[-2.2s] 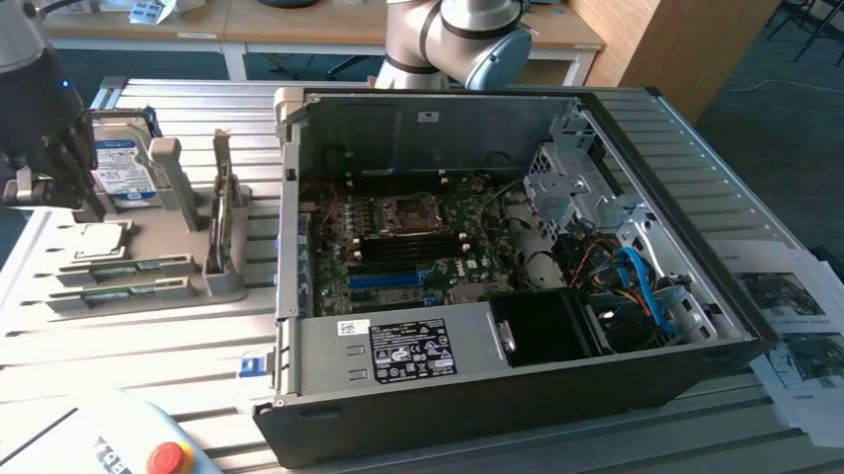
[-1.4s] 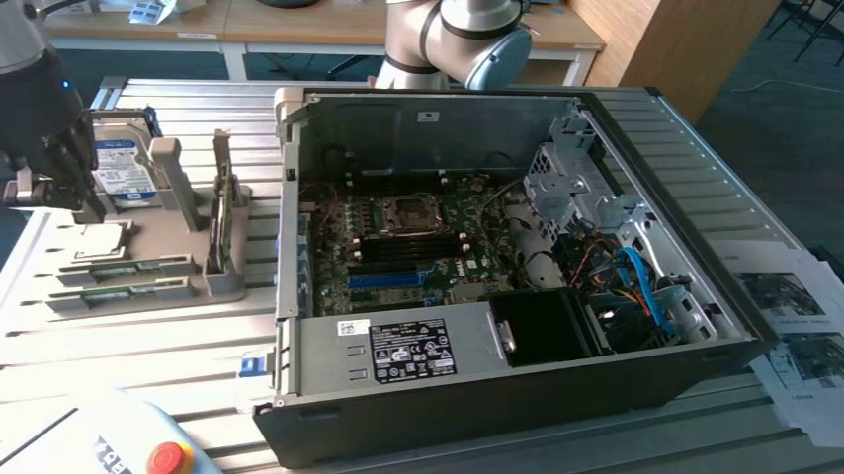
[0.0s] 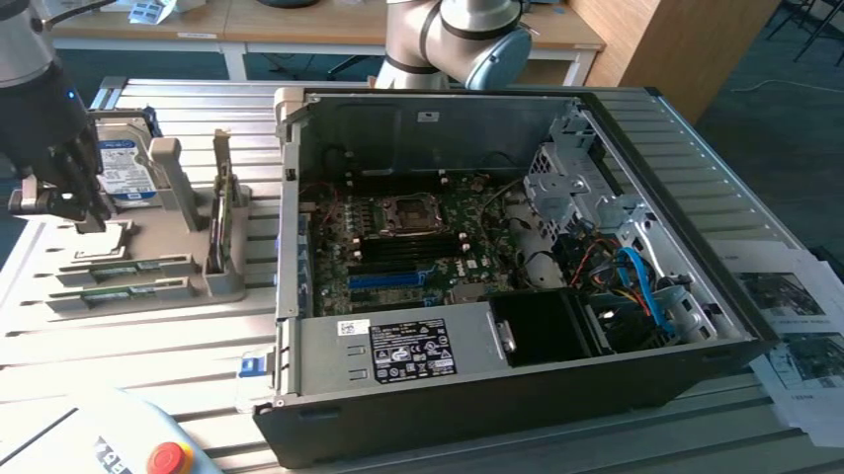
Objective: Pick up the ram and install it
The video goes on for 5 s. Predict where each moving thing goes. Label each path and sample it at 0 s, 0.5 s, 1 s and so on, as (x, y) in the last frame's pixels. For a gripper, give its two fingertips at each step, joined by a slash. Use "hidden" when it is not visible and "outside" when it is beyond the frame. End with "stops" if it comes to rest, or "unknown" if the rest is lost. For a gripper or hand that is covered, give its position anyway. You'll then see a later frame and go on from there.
gripper: (98, 219)/(95, 230) (101, 224)/(97, 235) (101, 225)/(97, 235) (99, 231)/(95, 241) (99, 231)/(95, 242) (102, 237)/(99, 247) (106, 243)/(102, 253) (109, 249)/(106, 259) (113, 254)/(109, 264) stops

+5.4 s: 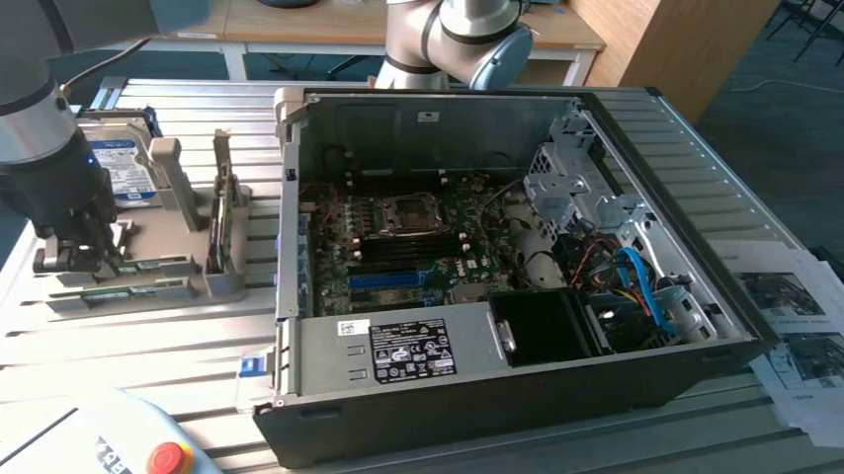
gripper: (112, 264)/(109, 275) (112, 265)/(108, 276) (113, 268)/(110, 278) (115, 271)/(112, 281) (117, 273)/(114, 284) (117, 273)/(114, 284) (123, 273)/(120, 284) (129, 273)/(126, 283) stops

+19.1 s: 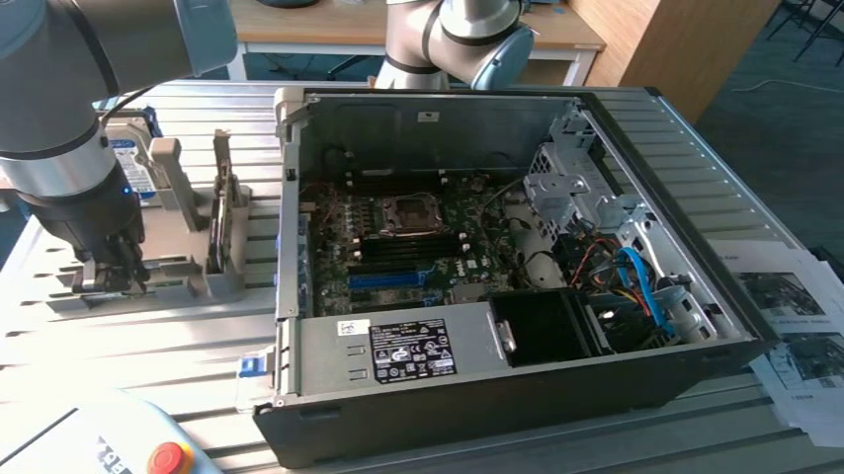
green RAM stick: (120, 290) (120, 290) (120, 290) (120, 290) (120, 290) (119, 288) (116, 285) (111, 279) (106, 273) (102, 269) (95, 260)
gripper: (139, 281)/(136, 291) (138, 284)/(137, 288) (138, 285)/(137, 287) (138, 285)/(137, 287) (138, 285)/(137, 286) (137, 284)/(136, 285) (134, 280)/(134, 281) (130, 274)/(129, 275) (126, 269)/(126, 270) (122, 262)/(121, 264) (116, 254)/(116, 256)

